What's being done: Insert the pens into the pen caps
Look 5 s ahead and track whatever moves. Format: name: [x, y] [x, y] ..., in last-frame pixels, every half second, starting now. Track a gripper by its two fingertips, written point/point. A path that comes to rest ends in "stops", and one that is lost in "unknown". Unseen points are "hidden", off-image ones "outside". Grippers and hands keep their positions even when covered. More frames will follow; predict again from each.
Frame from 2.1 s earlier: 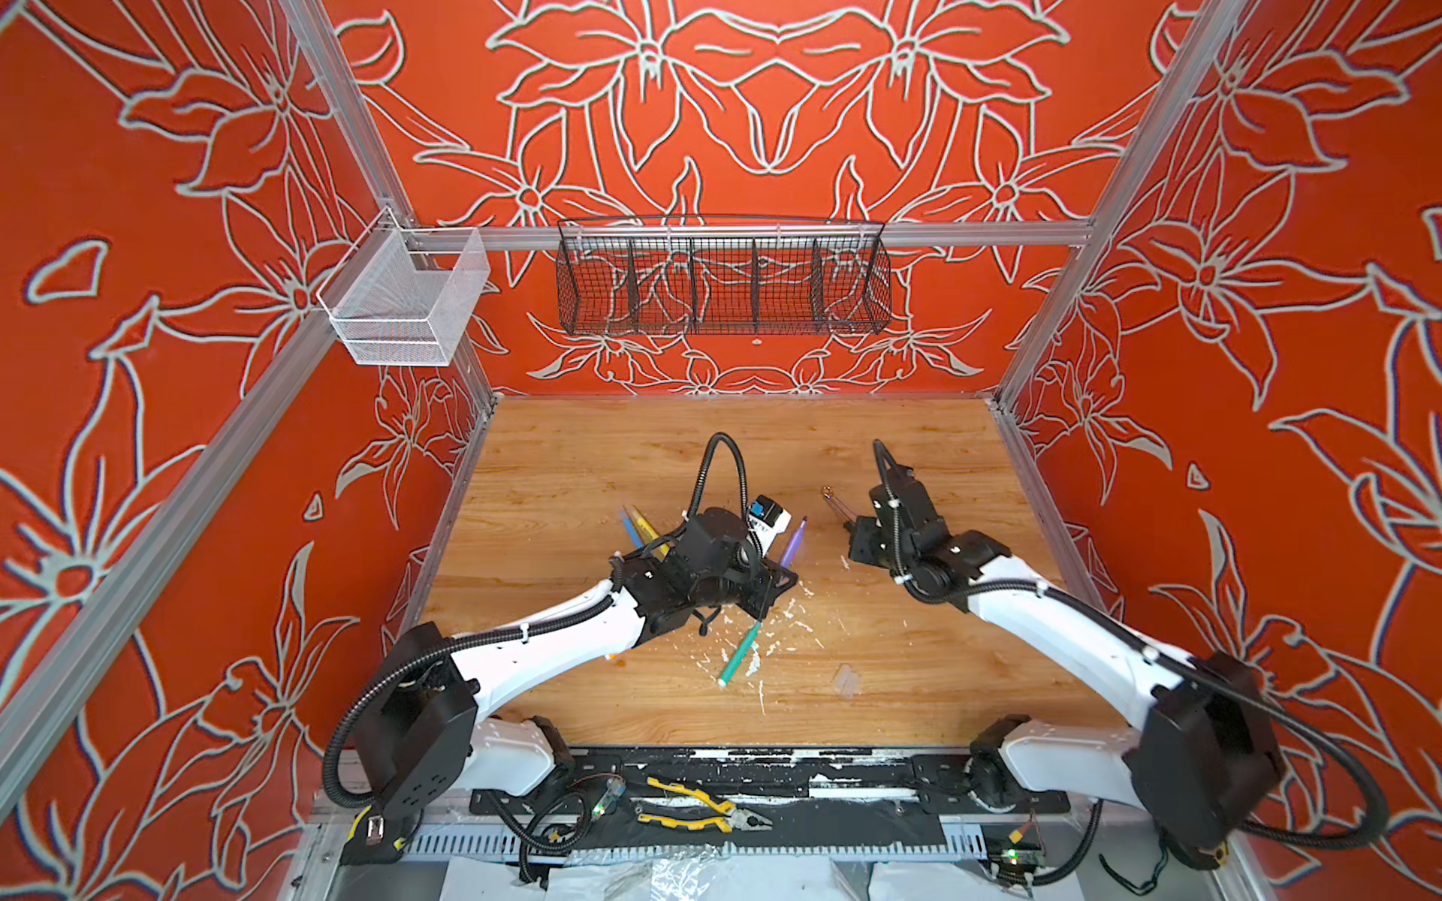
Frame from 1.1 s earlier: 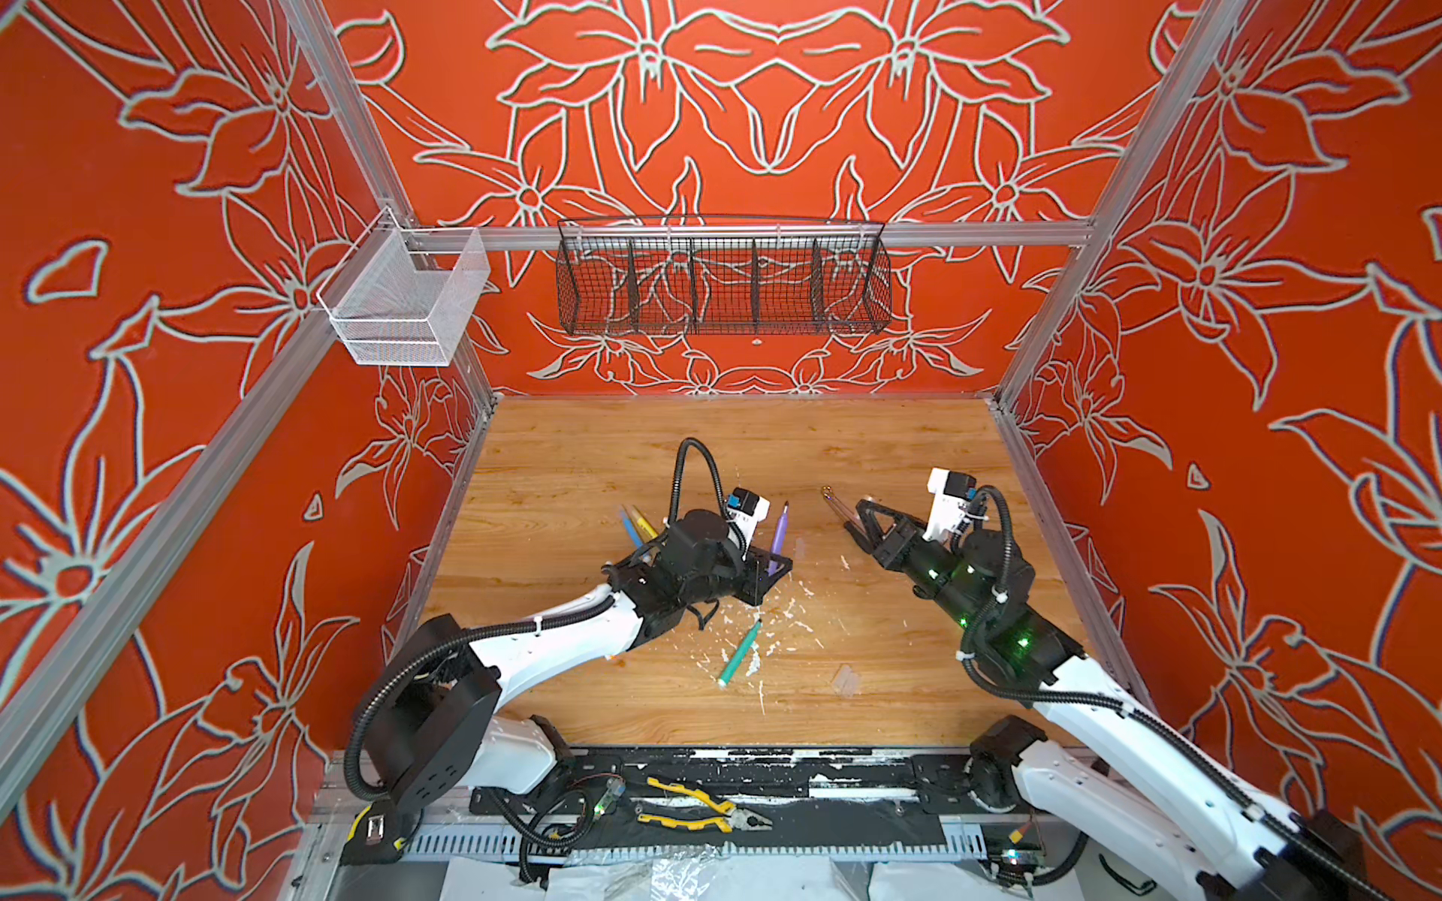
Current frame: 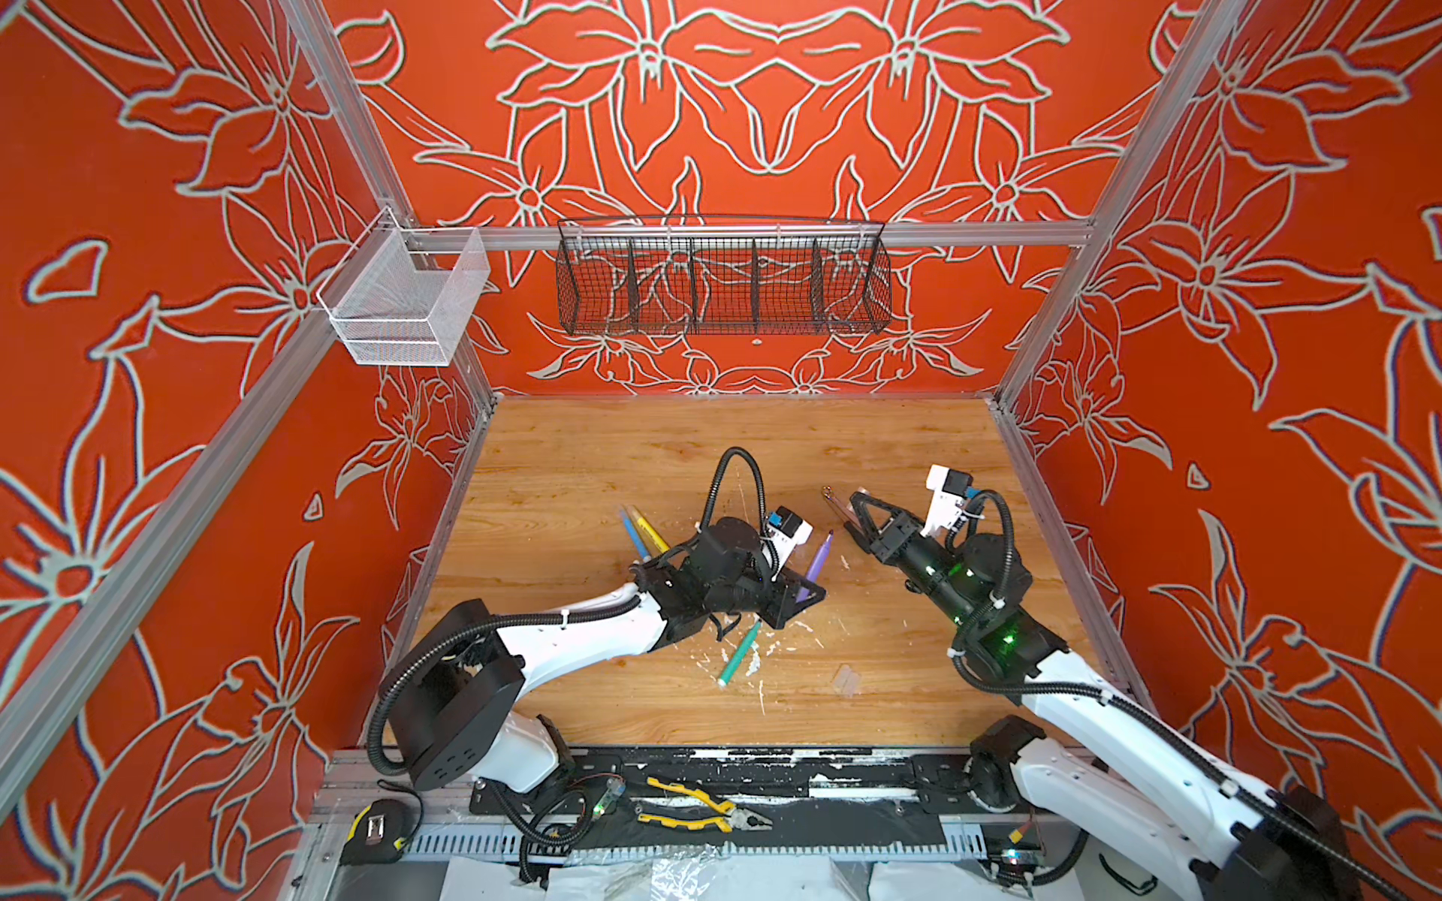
purple pen: [816, 563] [816, 563] [812, 558] [809, 554] [806, 554] [799, 553] [791, 553] [780, 547] [787, 544] [800, 548] [809, 552]
clear pen cap: [858, 496] [829, 502] [827, 502] [825, 502] [821, 502] [814, 505] [803, 512] [791, 510] [799, 511] [813, 517] [822, 523]
robot's left gripper: [818, 592]/[822, 595] [815, 592]/[819, 595] [810, 586]/[815, 590] [807, 582]/[811, 586] [803, 581]/[808, 584] [801, 579]/[806, 582] [792, 573]/[797, 576] [786, 576]/[790, 579] [785, 565]/[789, 568] [804, 577]/[809, 581] [808, 575]/[813, 579]
robot's right gripper: [854, 495]/[857, 496] [828, 505]/[831, 507] [826, 504]/[829, 505] [822, 506]/[824, 507] [817, 507]/[819, 508] [810, 510]/[812, 511] [796, 517]/[799, 518] [788, 521]/[791, 521] [798, 520]/[808, 522] [818, 516]/[832, 520] [817, 517]/[831, 520]

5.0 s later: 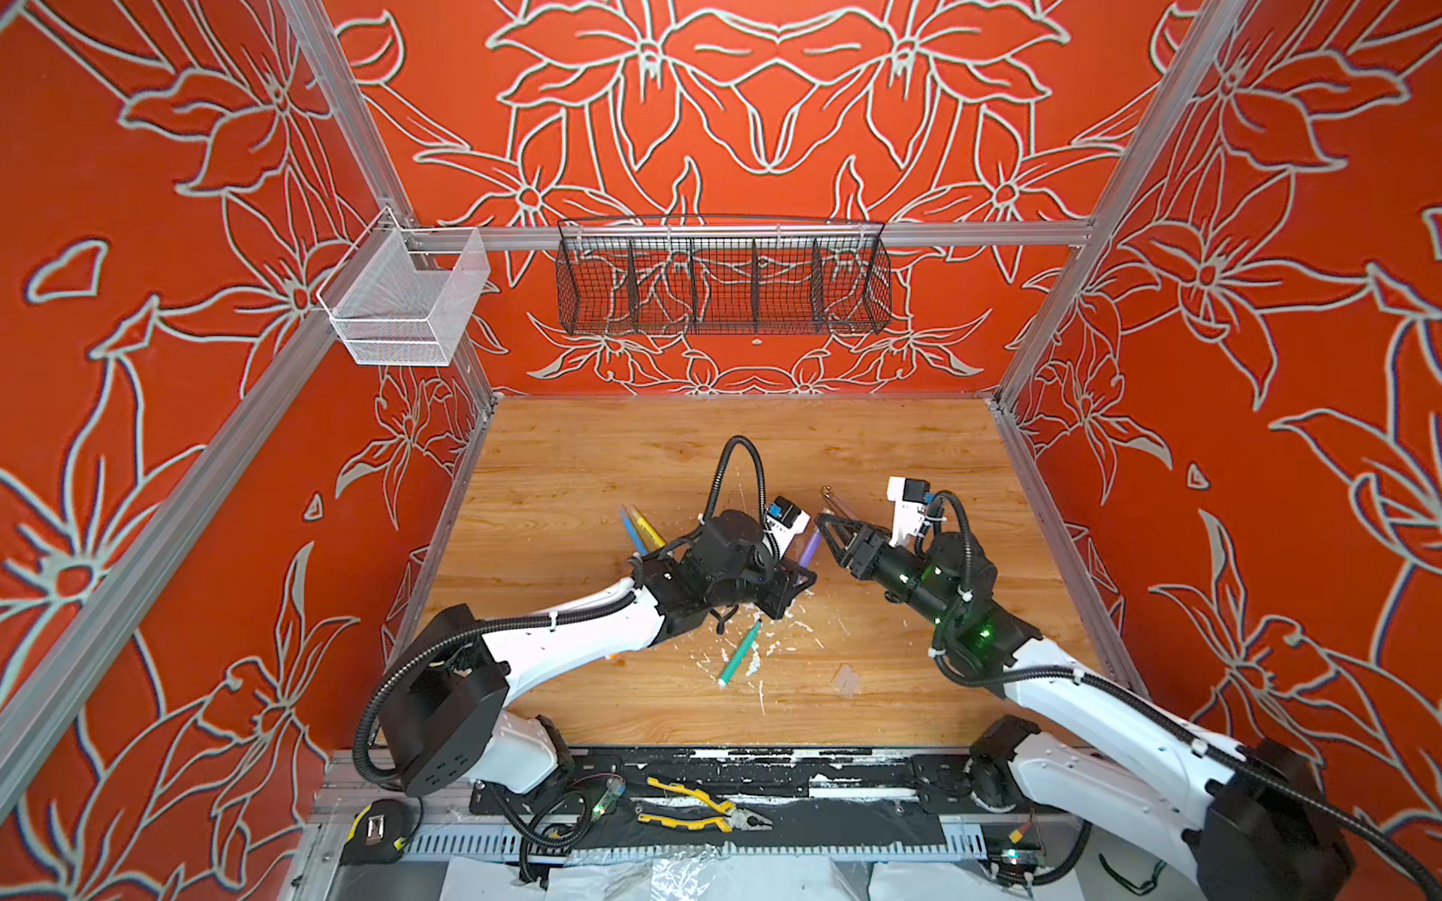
purple pen: [809, 552] [815, 557] [821, 562] [824, 563] [817, 554] [808, 545] [799, 540] [794, 533] [795, 523] hidden hidden
robot's left gripper: [808, 575]/[813, 579] [814, 584]/[819, 588] [820, 587]/[825, 591] [821, 588]/[826, 593] [812, 577]/[817, 581] [805, 561]/[810, 564] [794, 560]/[799, 564] [787, 547]/[793, 550] [771, 525]/[777, 528] [676, 527]/[682, 526] [674, 533]/[680, 532]
robot's right gripper: [817, 517]/[831, 520] [822, 516]/[835, 519] [824, 514]/[835, 516] [828, 514]/[833, 516] [816, 510]/[820, 511] [806, 495]/[810, 496] [794, 496]/[798, 496] [791, 485]/[795, 486] [783, 500]/[792, 501] [813, 525]/[842, 528] [828, 526]/[857, 532]

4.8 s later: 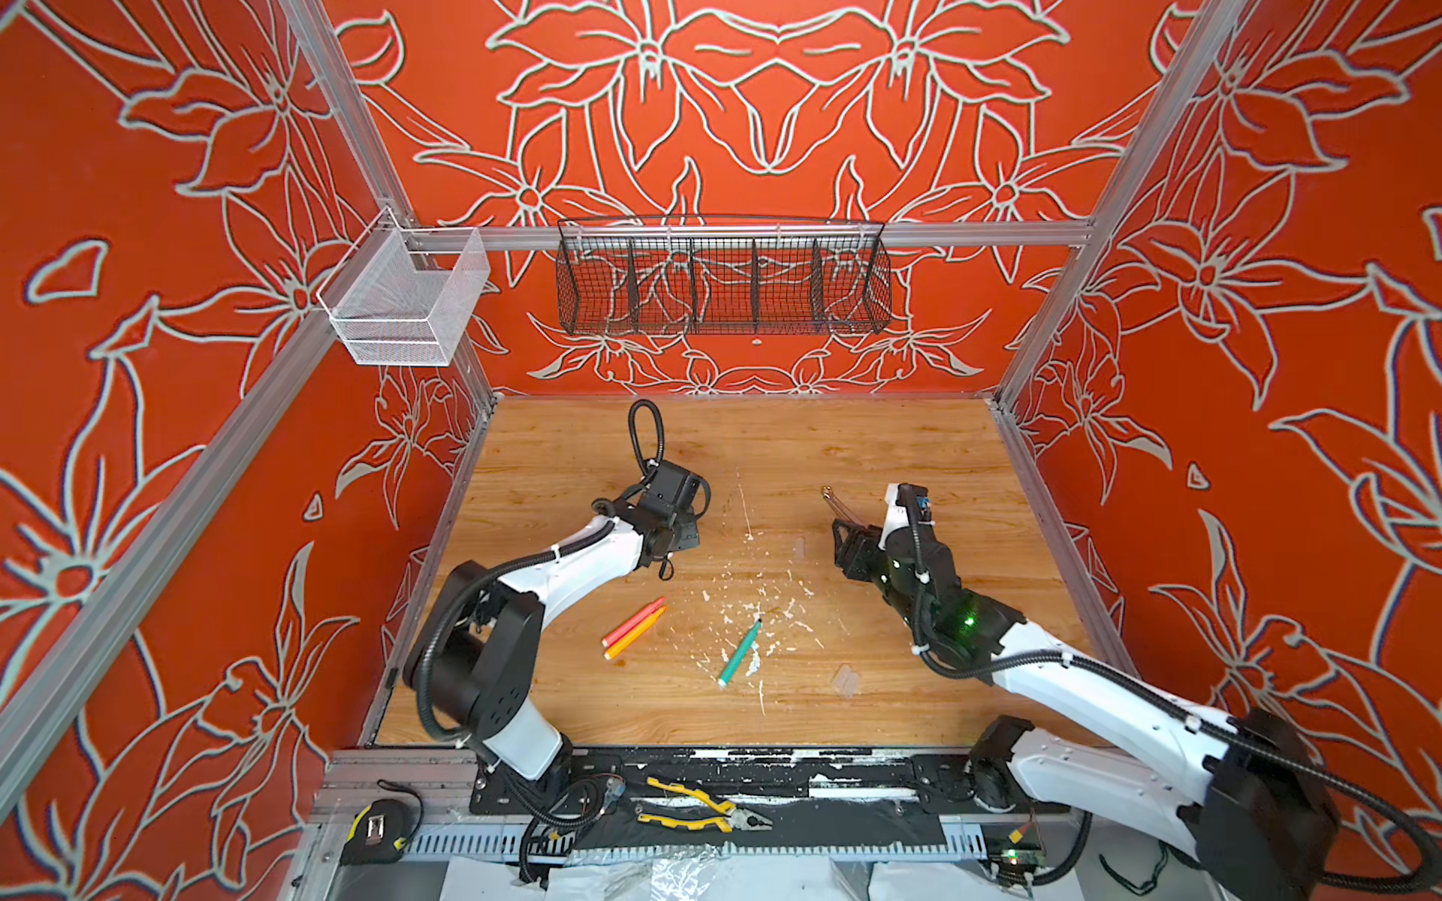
robot's left gripper: [669, 529]/[675, 528] [679, 539]/[685, 538] [678, 542]/[685, 541] [674, 546]/[686, 544] [684, 539]/[699, 538] [717, 659]/[732, 666] [723, 674]/[743, 685] [725, 669]/[744, 681] [733, 666]/[747, 675] [740, 663]/[747, 667] [728, 648]/[733, 650]

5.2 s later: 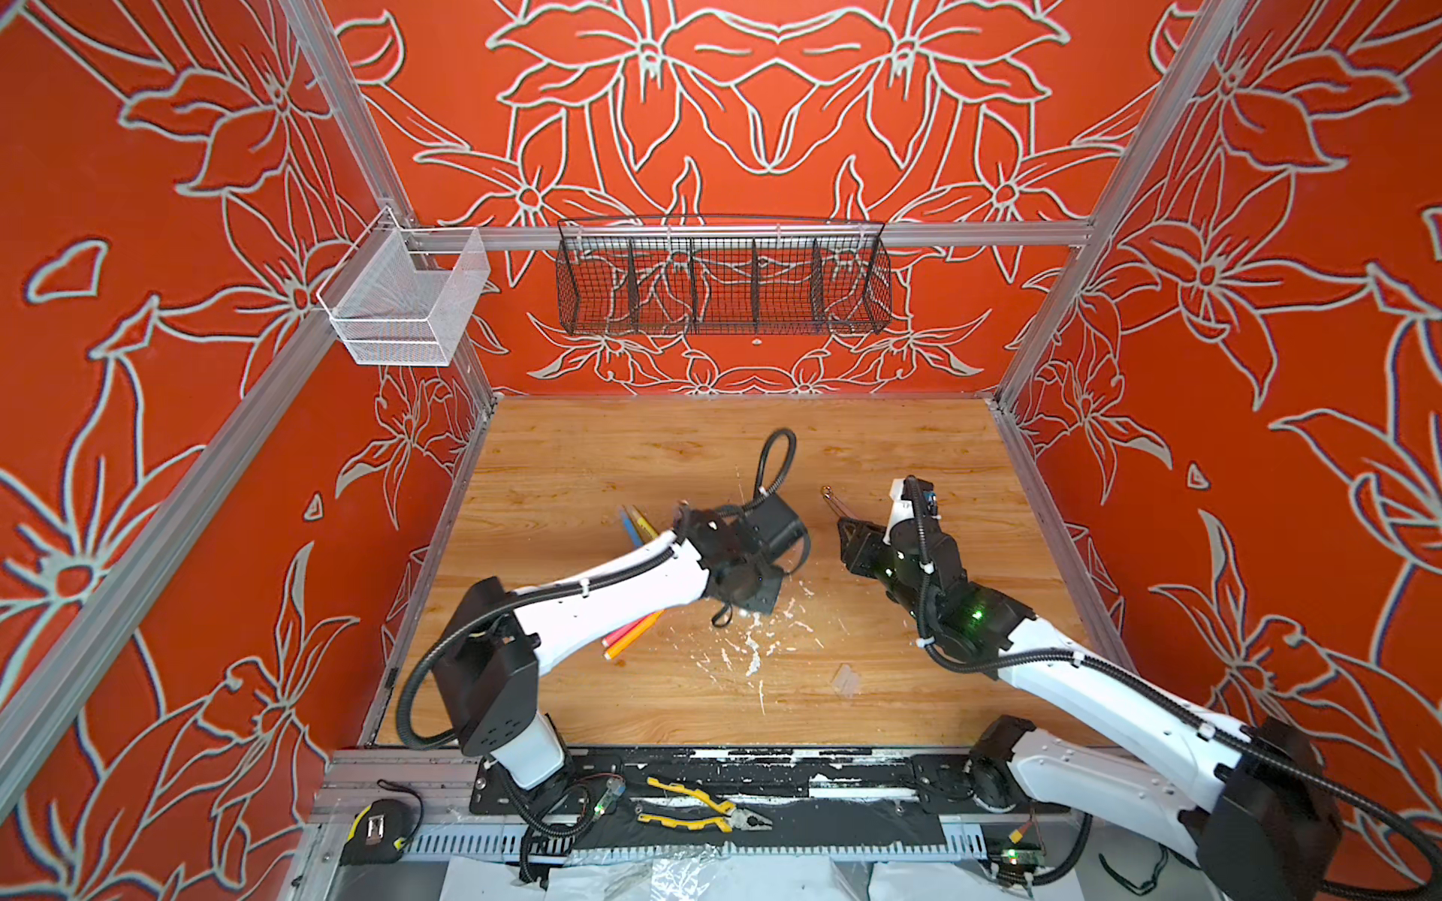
green pen: hidden hidden hidden hidden [795, 562] [797, 561] [800, 562] [803, 562] [806, 559] [751, 523] [710, 509]
robot's left gripper: [749, 588]/[754, 590] [721, 562]/[726, 563] [758, 561]/[763, 562] [784, 573]/[788, 576] [788, 577]/[792, 580] [782, 574]/[795, 583] [783, 571]/[800, 584] [788, 571]/[804, 582] [801, 576]/[806, 581] [755, 545]/[761, 548] [700, 534]/[706, 534]
robot's right gripper: [841, 519]/[864, 525] [816, 524]/[837, 527] [780, 537]/[797, 535] [778, 538]/[795, 536] [785, 537]/[791, 537] [784, 535]/[788, 535] [785, 536]/[789, 537] [789, 540]/[793, 540] [793, 537]/[796, 537] [804, 527]/[827, 532] [788, 508]/[822, 513]

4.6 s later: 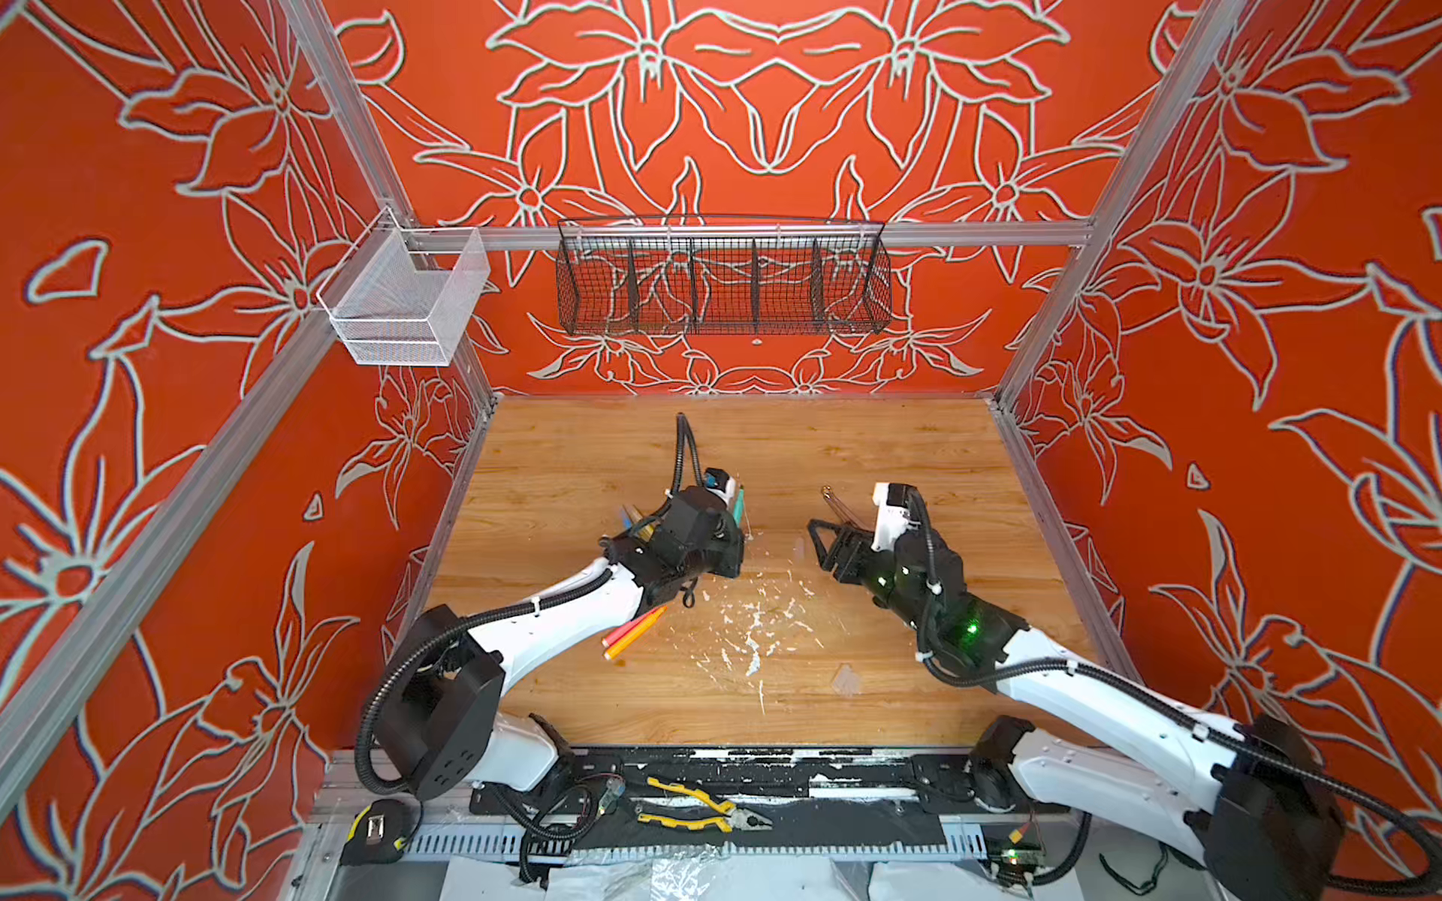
green pen: [737, 514] [703, 508] [696, 507] [698, 507] [700, 508] [701, 509] [716, 513] [727, 512] [731, 502] [758, 529] [798, 552]
clear pen cap: [798, 547] [798, 547] hidden hidden hidden hidden hidden hidden hidden [838, 500] [840, 496]
robot's left gripper: [735, 537]/[741, 539] [699, 534]/[705, 534] [698, 535]/[705, 535] [699, 536]/[706, 536] [701, 540]/[708, 540] [704, 541]/[710, 542] [716, 542]/[722, 543] [730, 541]/[736, 542] [727, 536]/[733, 537] [756, 555]/[761, 558] [800, 574]/[805, 578]
robot's right gripper: [811, 521]/[837, 527] [778, 512]/[813, 515] [774, 546]/[804, 545] [783, 548]/[806, 549] [788, 547]/[802, 548] [791, 547]/[798, 548] [798, 552]/[805, 553] [813, 536]/[820, 537] [822, 502]/[829, 504] [840, 492]/[846, 494] [839, 497]/[843, 499]

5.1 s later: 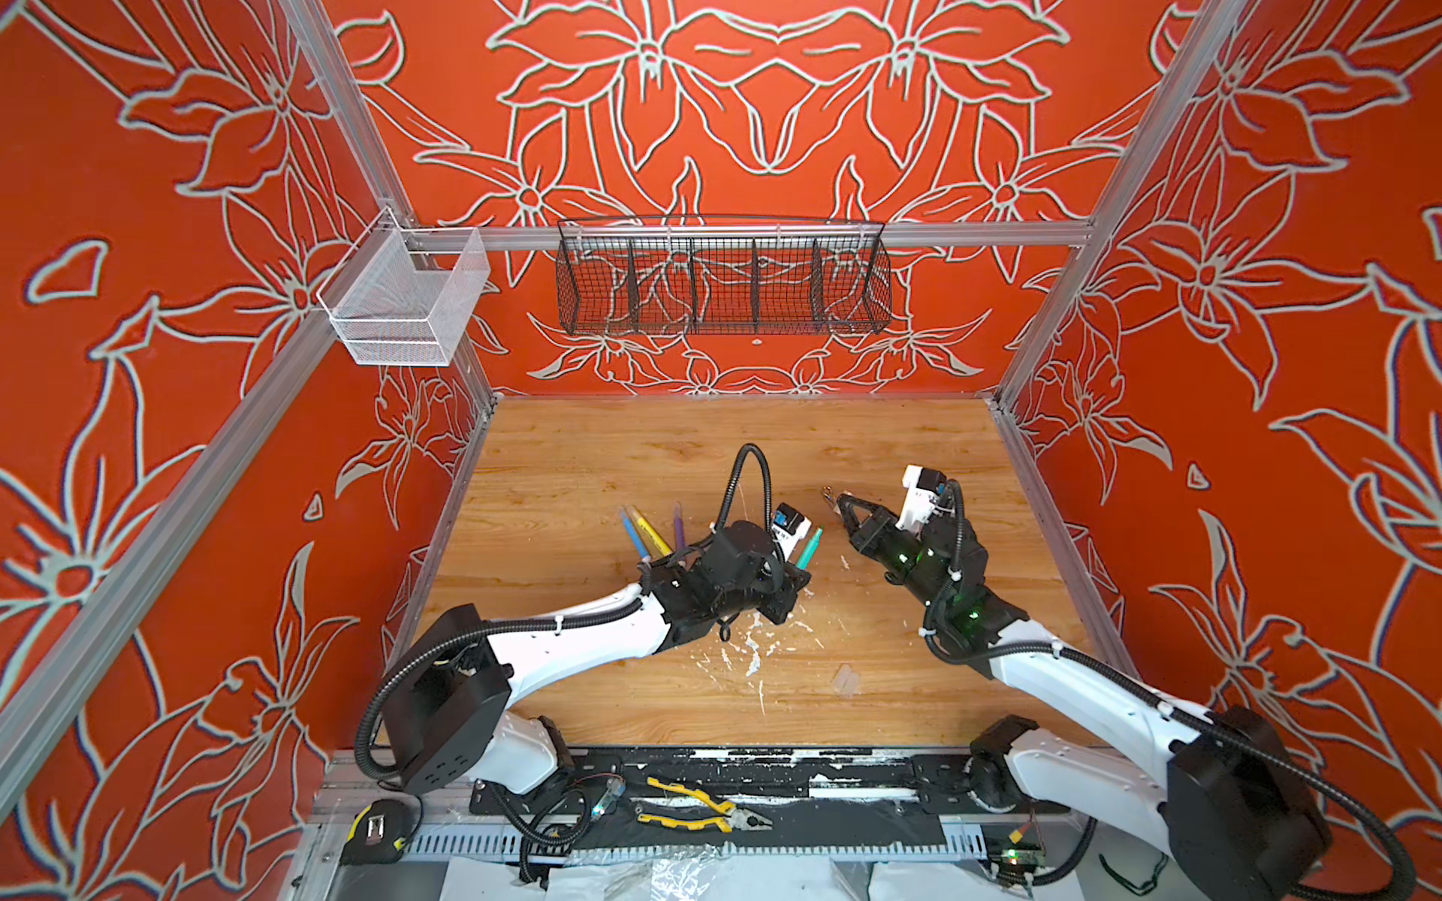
green pen: [807, 556] [800, 549] [796, 546] [798, 547] [792, 545] [786, 542] [777, 539] [766, 544] [755, 551] [735, 540] [742, 537]
clear pen cap: [840, 496] [829, 494] [820, 496] [815, 499] [808, 499] [800, 499] [789, 502] [775, 508] [764, 514] [740, 505] [749, 504]
robot's left gripper: [802, 574]/[807, 578] [795, 567]/[801, 570] [792, 565]/[797, 568] [794, 567]/[799, 570] [790, 562]/[795, 565] [783, 566]/[788, 569] [777, 558]/[782, 560] [766, 562]/[771, 565] [756, 564]/[761, 568] [745, 564]/[750, 568] [743, 548]/[748, 551]
robot's right gripper: [841, 496]/[844, 498] [827, 493]/[830, 495] [818, 498]/[820, 500] [813, 501]/[816, 503] [805, 498]/[808, 499] [796, 501]/[798, 502] [783, 507]/[785, 508] [768, 513]/[770, 512] [754, 519]/[758, 517] [741, 529]/[749, 525] [768, 529]/[788, 519]

